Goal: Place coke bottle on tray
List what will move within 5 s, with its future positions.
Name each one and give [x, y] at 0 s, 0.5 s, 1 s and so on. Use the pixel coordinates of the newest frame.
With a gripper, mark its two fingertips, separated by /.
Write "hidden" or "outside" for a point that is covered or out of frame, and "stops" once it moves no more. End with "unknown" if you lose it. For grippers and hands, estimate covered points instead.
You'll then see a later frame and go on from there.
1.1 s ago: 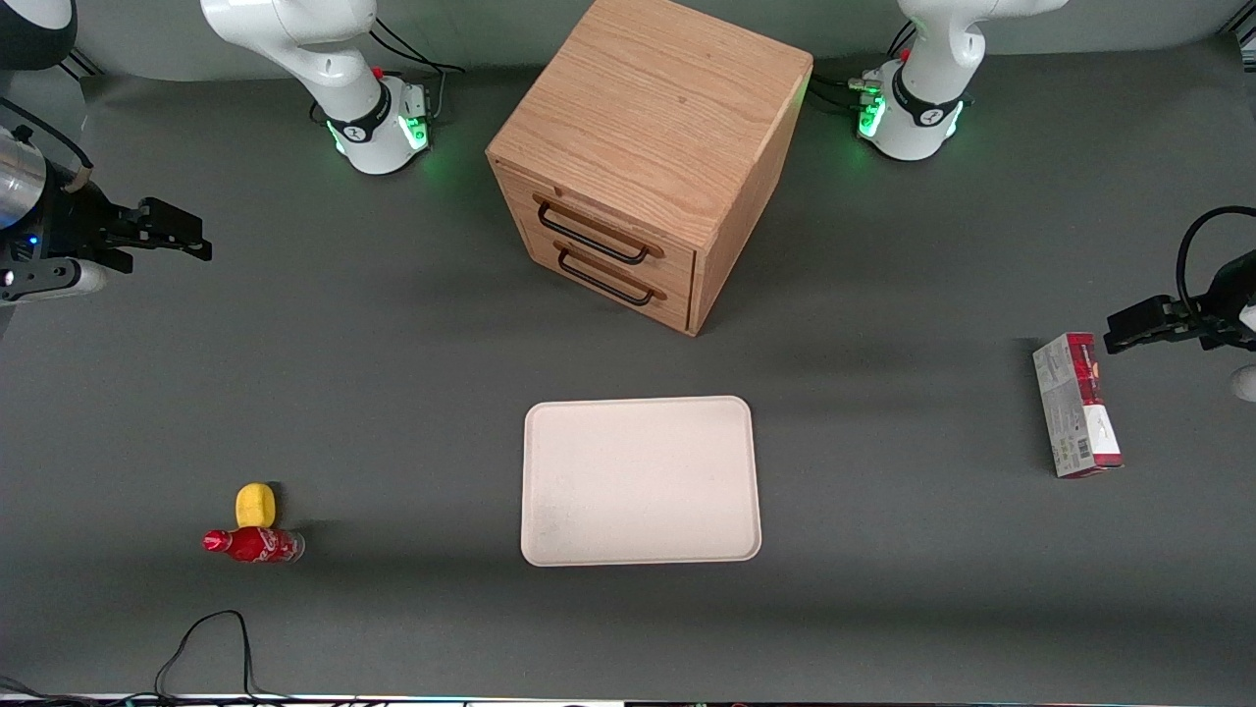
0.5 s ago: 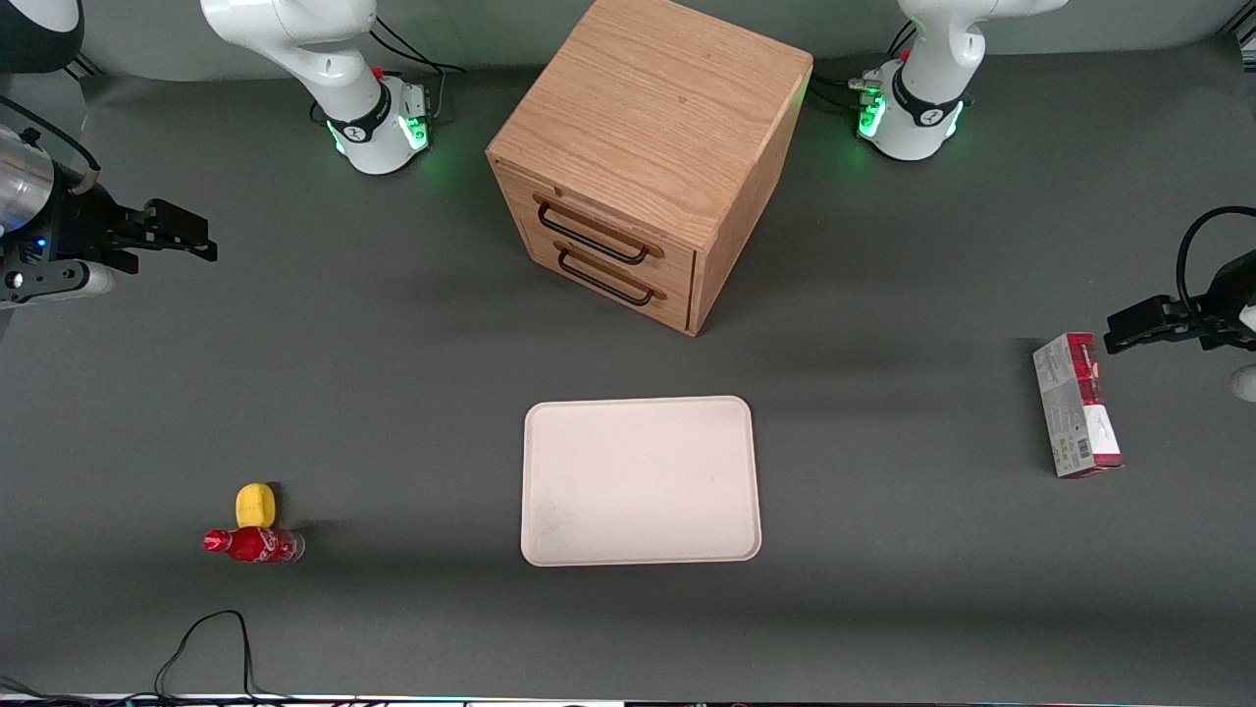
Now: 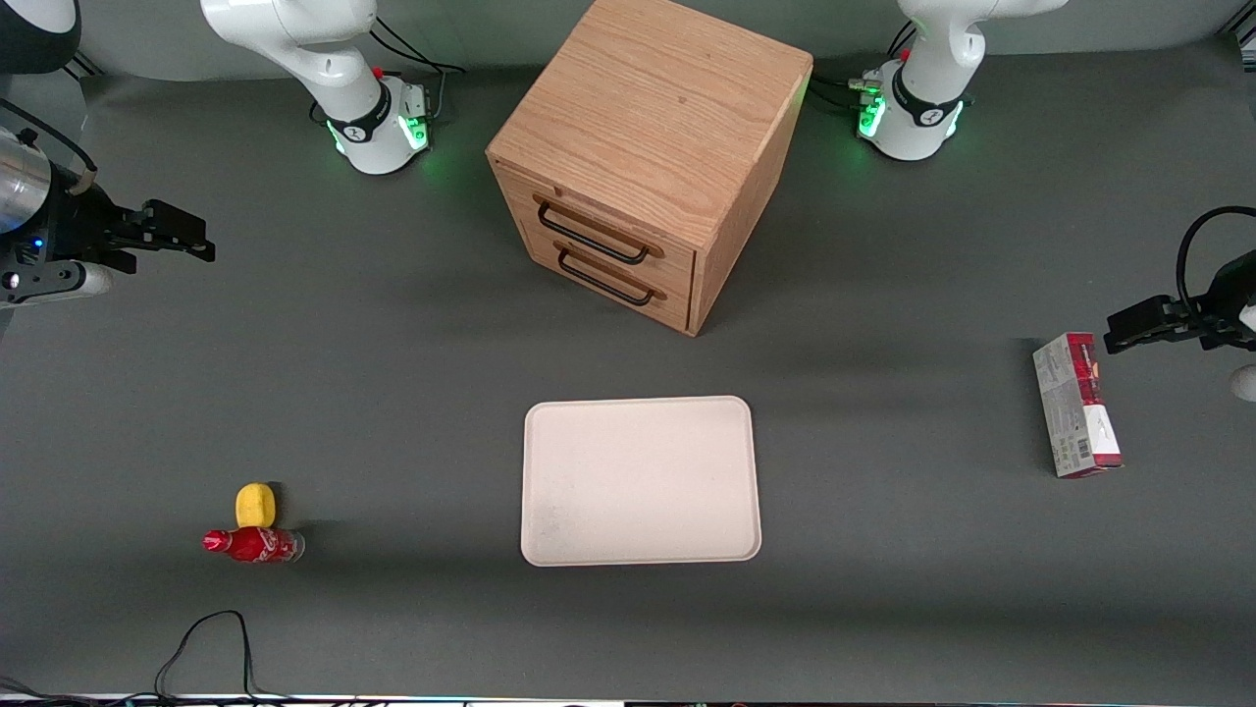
red coke bottle: [255, 544] [255, 544] [255, 544] [255, 544] [255, 544] [255, 544] [255, 544] [254, 544] [257, 542] [204, 482] [170, 386]
gripper: [139, 266]/[210, 255] [132, 267]/[204, 257] [75, 370]/[146, 371] [106, 480]/[173, 482] [139, 505]/[203, 506] [178, 535]/[239, 535] [185, 543]/[244, 542] [211, 543]/[232, 543] [215, 542]/[236, 543] [159, 487]/[181, 489] [102, 376]/[127, 376]

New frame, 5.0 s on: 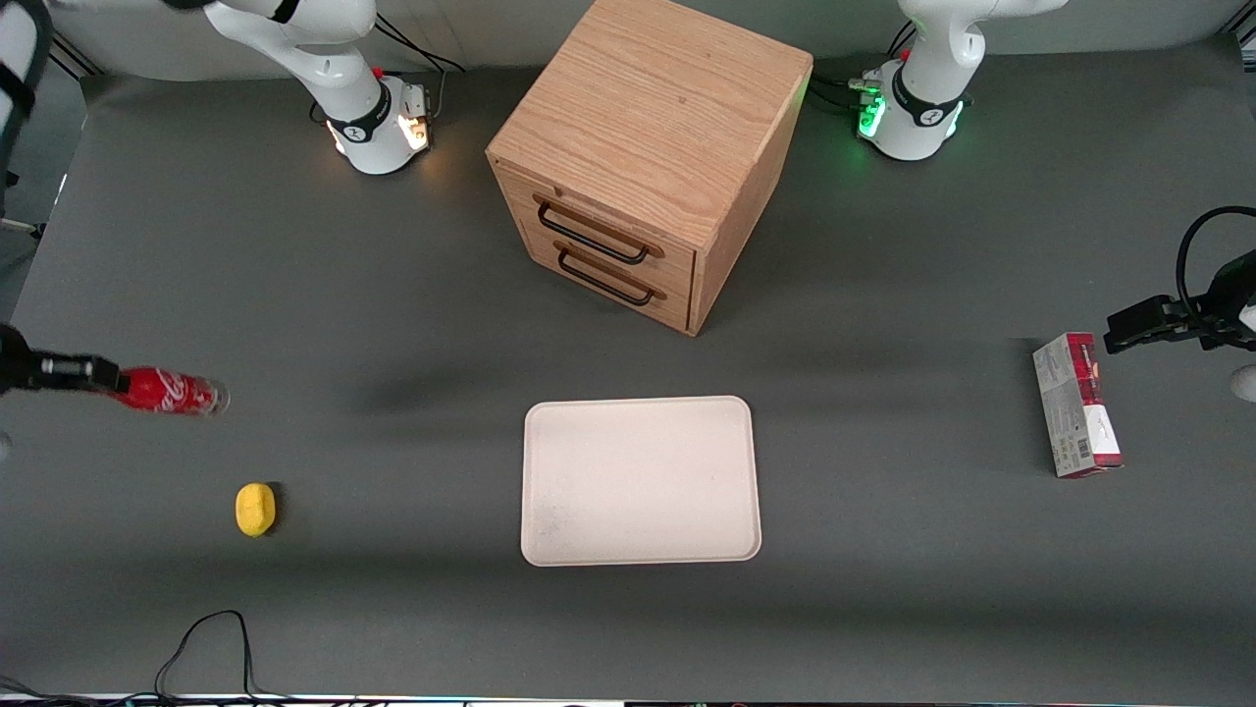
red coke bottle: [165, 391] [219, 338] [355, 386] [456, 466] [519, 506] [535, 514] stops
gripper: [102, 384]/[128, 384] [160, 318]/[185, 316] [321, 379]/[345, 382] [443, 463]/[463, 470] [496, 492]/[515, 500] [505, 499]/[523, 507] [505, 501]/[528, 511] [484, 497]/[539, 519] [433, 457]/[495, 476] [296, 353]/[364, 356] [185, 272]/[252, 266]

